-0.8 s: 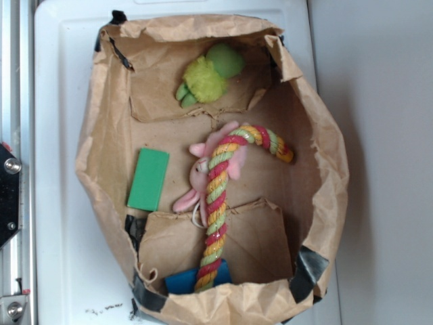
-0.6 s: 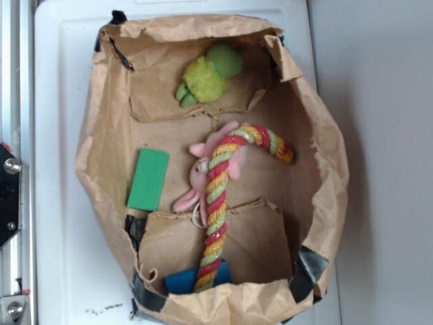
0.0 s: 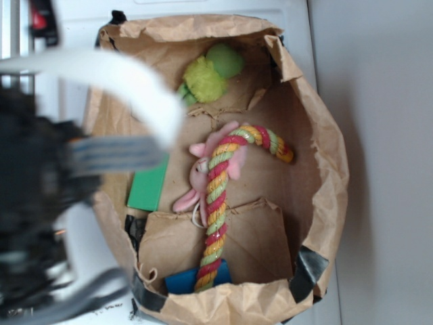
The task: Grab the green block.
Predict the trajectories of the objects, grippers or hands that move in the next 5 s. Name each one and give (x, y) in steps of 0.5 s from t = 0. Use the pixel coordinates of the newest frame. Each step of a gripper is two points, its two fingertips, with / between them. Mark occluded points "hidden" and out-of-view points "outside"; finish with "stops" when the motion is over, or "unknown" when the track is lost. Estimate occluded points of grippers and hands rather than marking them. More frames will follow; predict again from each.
black robot gripper: (3, 176)/(37, 230) (143, 155)/(181, 207) (162, 135)/(198, 177) (161, 138)/(196, 177) (161, 139)/(196, 177) (152, 144)/(188, 182) (139, 153)/(176, 190) (131, 160)/(168, 196) (131, 162)/(173, 193) (134, 165)/(175, 191) (137, 170)/(172, 190)

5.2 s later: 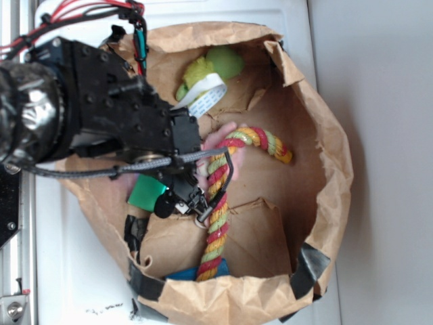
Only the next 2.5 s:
green block: (153, 181) (149, 181) (145, 181) (140, 177) (130, 157) (137, 152)
black robot gripper: (139, 171)/(169, 189) (135, 171)/(165, 189) (131, 171)/(161, 189) (126, 166)/(156, 186) (116, 145)/(147, 168) (121, 139)/(155, 165)

